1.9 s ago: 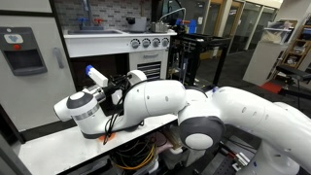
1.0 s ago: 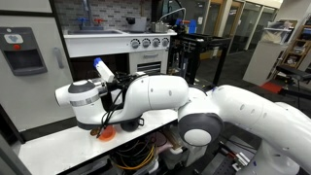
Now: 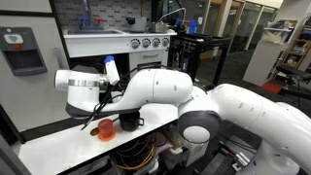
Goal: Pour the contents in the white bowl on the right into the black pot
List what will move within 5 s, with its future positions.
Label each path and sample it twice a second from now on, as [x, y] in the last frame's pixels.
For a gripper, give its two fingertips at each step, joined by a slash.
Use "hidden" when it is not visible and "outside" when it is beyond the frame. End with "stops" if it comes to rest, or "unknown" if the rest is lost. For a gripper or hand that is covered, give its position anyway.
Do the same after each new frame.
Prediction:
white bowl: hidden hidden [129, 100] [120, 101] [110, 102] [104, 104] [101, 103] [98, 99] [97, 97] stops
gripper: [137, 85]/[137, 86] [134, 90]/[134, 90] [129, 90]/[129, 91] [123, 91]/[123, 91] [114, 94]/[114, 94] [108, 96]/[108, 97] [105, 94]/[105, 95] [103, 91]/[103, 91] [103, 87]/[103, 88] stops

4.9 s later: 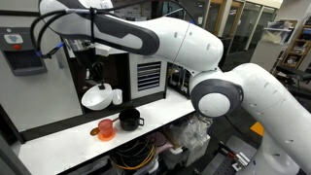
white bowl: [97, 97] [92, 94] [94, 93] [97, 92] [103, 91] [101, 93] [95, 97] [93, 99] [93, 99] [91, 97] [104, 92]
gripper: [103, 88]/[103, 88] [99, 85]/[99, 85] [92, 81]/[92, 81] [102, 81]/[102, 81] [111, 79]/[111, 80] [112, 81]/[111, 81] [108, 86]/[107, 87] [108, 86]/[107, 87] [107, 87]/[106, 88] [107, 84]/[106, 85] [121, 74]/[121, 74]

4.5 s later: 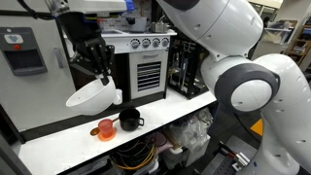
white bowl: [91, 97] [105, 91] [119, 86] [132, 81] [138, 76] [146, 61] [159, 40] [163, 38] [166, 36] [160, 42] [148, 50]
gripper: [108, 83]/[107, 84] [122, 74]/[122, 74] [134, 72]/[133, 72] [144, 71]/[143, 71] [150, 67]/[149, 67] [158, 53]/[157, 53] [173, 30]/[172, 31] [179, 24]/[179, 24] [179, 27]/[178, 27] [172, 34]/[171, 35] [159, 43]/[158, 44]

